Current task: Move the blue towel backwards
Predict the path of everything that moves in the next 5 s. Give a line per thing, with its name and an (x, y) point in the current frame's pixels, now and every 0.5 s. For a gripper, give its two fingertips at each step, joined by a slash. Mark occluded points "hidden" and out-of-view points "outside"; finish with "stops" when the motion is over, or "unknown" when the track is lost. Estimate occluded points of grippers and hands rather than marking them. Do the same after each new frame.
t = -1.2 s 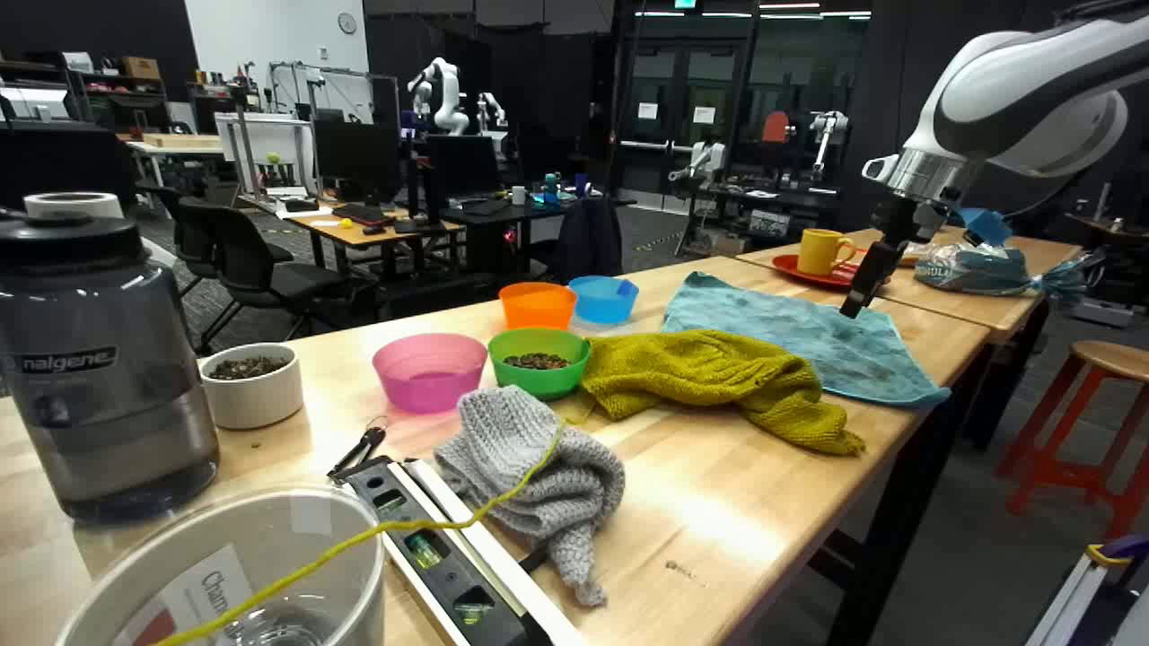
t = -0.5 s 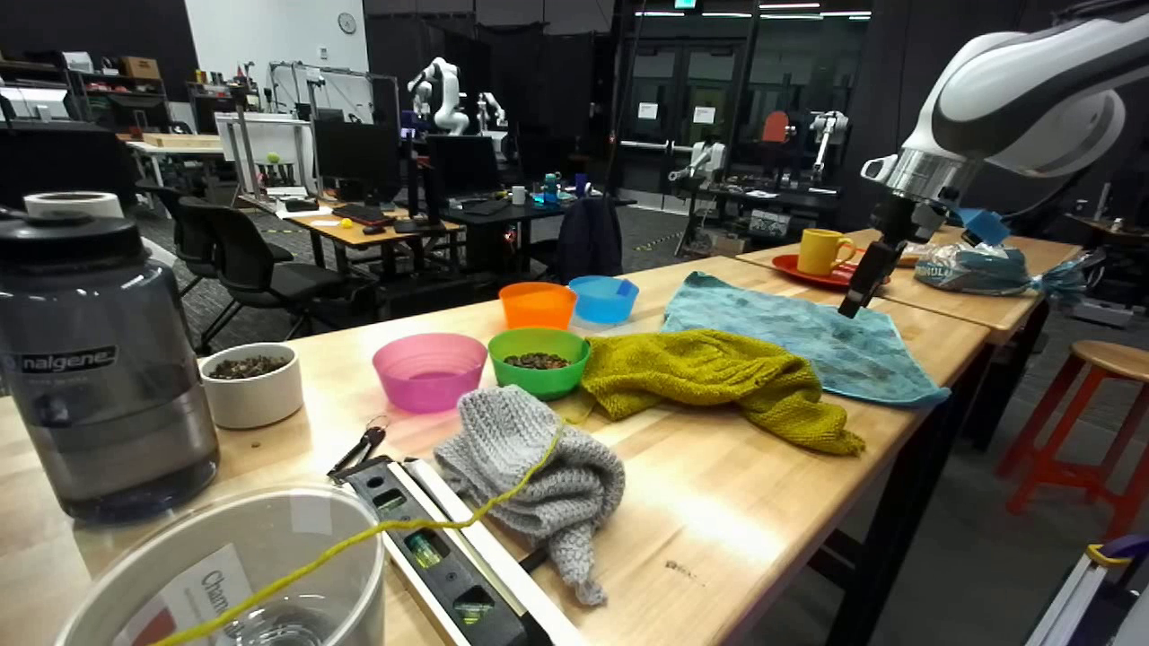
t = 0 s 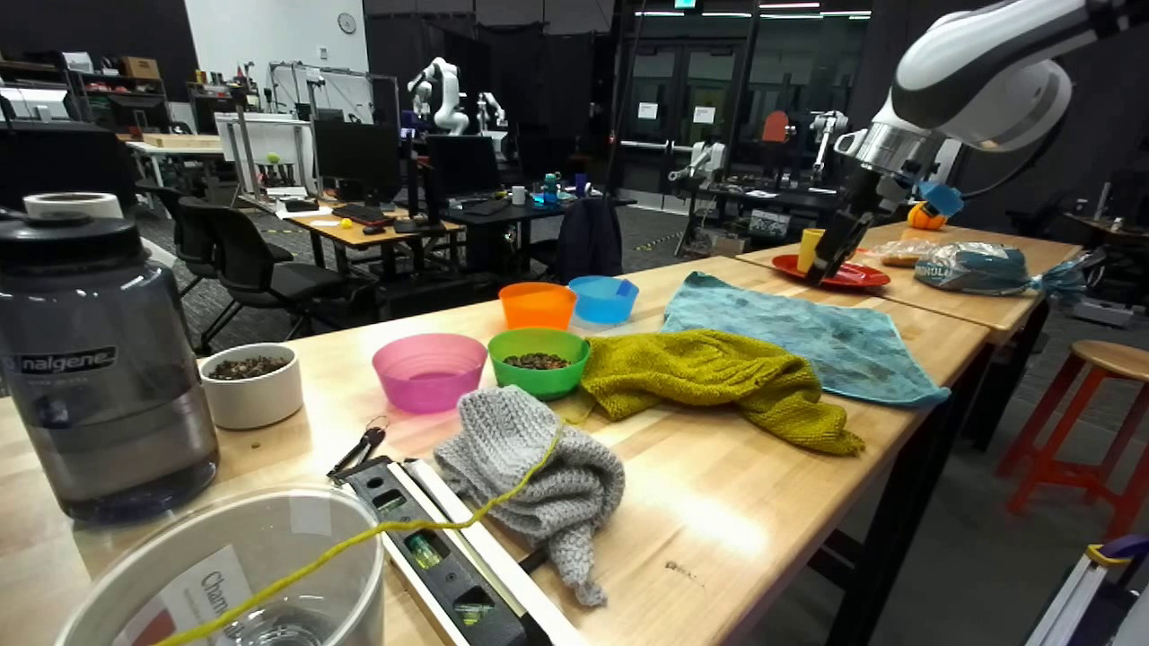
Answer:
blue towel: (795, 336) (795, 336) (795, 336) (795, 336) (795, 336) (795, 336) (794, 335) (790, 333) (768, 319) (741, 284) (727, 228)
gripper: (824, 279)/(810, 286) (755, 262)/(738, 269) (709, 262)/(690, 277) (719, 259)/(698, 274) (714, 256)/(691, 270) (710, 264)/(687, 277) (703, 273)/(692, 279) (695, 266)/(694, 267) (693, 224)/(693, 224) (709, 161)/(708, 161) (728, 91)/(727, 91)

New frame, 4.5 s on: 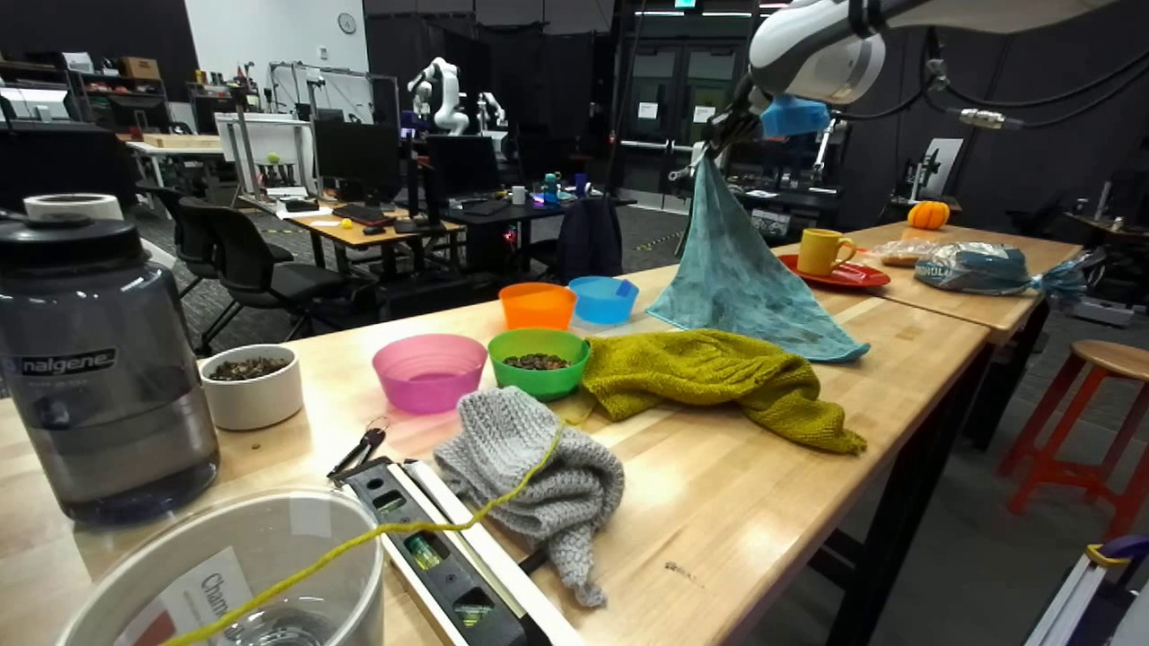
blue towel: (740, 282) (726, 225) (714, 214) (703, 208) (697, 225) (707, 255) (721, 282) (722, 289) stops
gripper: (710, 157)/(710, 157) (729, 86)/(729, 86) (728, 52)/(728, 52) (734, 69)/(733, 69) (739, 106)/(738, 106) (741, 155)/(741, 155) (750, 193)/(743, 191) (765, 204)/(746, 199) (788, 214)/(769, 207) (811, 236)/(796, 229) (822, 258)/(807, 253)

